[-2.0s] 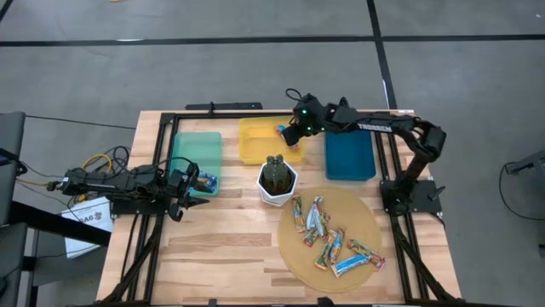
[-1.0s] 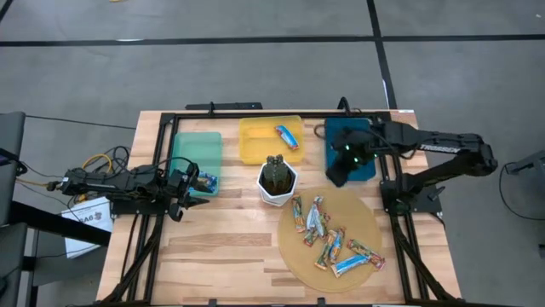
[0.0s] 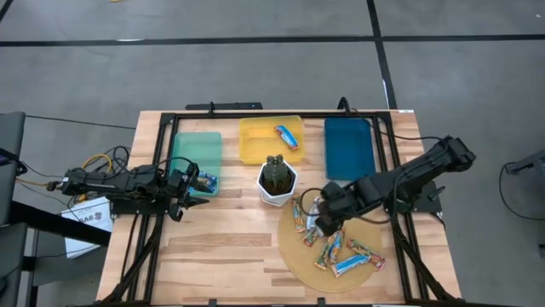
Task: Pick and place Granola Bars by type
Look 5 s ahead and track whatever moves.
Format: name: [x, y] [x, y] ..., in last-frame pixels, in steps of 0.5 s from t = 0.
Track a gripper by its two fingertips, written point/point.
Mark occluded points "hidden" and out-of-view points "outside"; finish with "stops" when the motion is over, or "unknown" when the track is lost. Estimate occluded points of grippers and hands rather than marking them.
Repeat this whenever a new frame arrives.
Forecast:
multicolored granola bar: [319, 221] hidden hidden [318, 221] [316, 217] [314, 195] [314, 166] [313, 140] [306, 125] [293, 130] [286, 138]
robot's right gripper: [331, 216]/[334, 213] [318, 223]/[326, 215] [313, 222]/[322, 215] [315, 222]/[321, 218] [316, 219]/[316, 219] [312, 197]/[313, 197] [314, 170]/[314, 170] [313, 143]/[313, 143] [305, 131]/[305, 130] [292, 132]/[293, 132] [288, 141]/[290, 139]

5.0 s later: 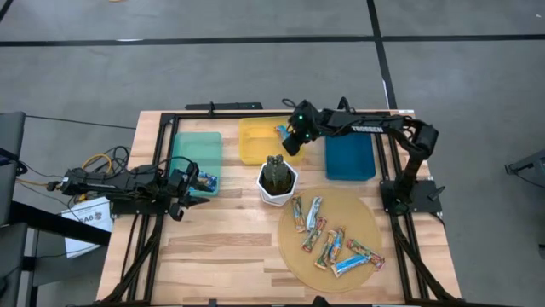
multicolored granola bar: [286, 138] [278, 149] stops
robot's right gripper: [288, 141]/[290, 139] [288, 138]/[292, 135] [306, 153]/[307, 146] [323, 195]/[319, 187] [328, 223]/[319, 212] [329, 237]/[319, 228] [322, 234]/[315, 227] [323, 243]/[315, 237] [318, 244]/[310, 238] [311, 244]/[306, 240] [307, 243]/[306, 243]

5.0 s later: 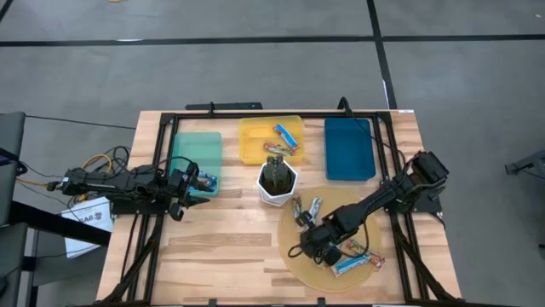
multicolored granola bar: [312, 234] [309, 215] [307, 197] [304, 178] [306, 134] [300, 117] [290, 119] [285, 130] [283, 139] [281, 142] [281, 142]
robot's right gripper: [307, 243]/[306, 243] [296, 231]/[296, 231] [300, 203]/[300, 203] [299, 176]/[299, 175] [303, 126]/[303, 126] [306, 104]/[306, 104] [287, 111]/[288, 111] [281, 129]/[281, 129] [281, 134]/[282, 134] [281, 135]/[285, 135] [291, 133]/[295, 132]

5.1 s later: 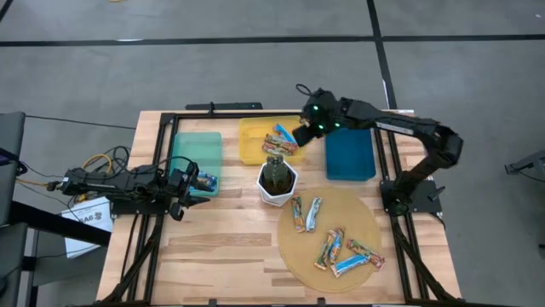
robot's right gripper: [297, 137]/[300, 135] [340, 182]/[341, 177] [372, 209]/[373, 204] [376, 223]/[378, 218] [365, 241]/[367, 232] [365, 259]/[369, 247] [361, 257]/[363, 248] [360, 253]/[361, 251] [360, 255]/[361, 249] [358, 258]/[361, 247] [354, 252]/[356, 245]

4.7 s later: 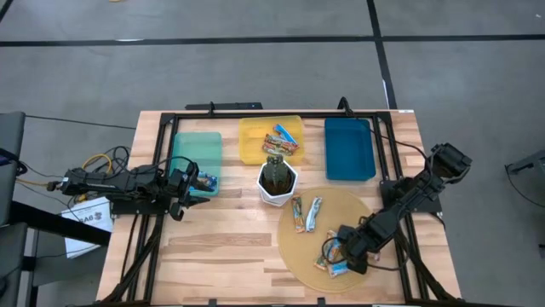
multicolored granola bar: [360, 250] [359, 248] [354, 247] [338, 238] [324, 218] [316, 193] [311, 162] [313, 119] [306, 113] [289, 120] [286, 126]
robot's right gripper: [356, 256]/[358, 246] [354, 251]/[355, 245] [352, 248]/[352, 248] [334, 240]/[334, 240] [319, 217]/[319, 217] [319, 206]/[319, 206] [308, 160]/[308, 160] [313, 112]/[313, 112] [305, 108]/[305, 108] [287, 120]/[287, 120] [283, 133]/[284, 133]

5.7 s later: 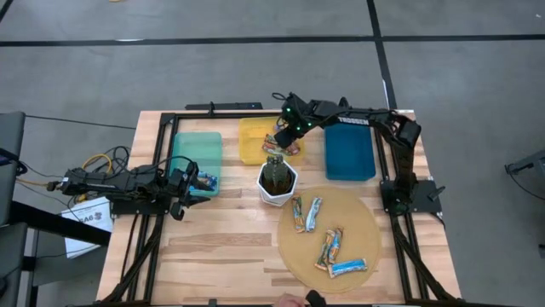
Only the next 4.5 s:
robot's right gripper: [285, 138]/[285, 138] [285, 137]/[287, 136] [286, 135]/[289, 133] [301, 132]/[304, 129] [331, 162]/[331, 157] [345, 178]/[342, 173] [352, 199]/[343, 190] [353, 222]/[343, 212] [362, 251]/[356, 238] [358, 269]/[355, 256]

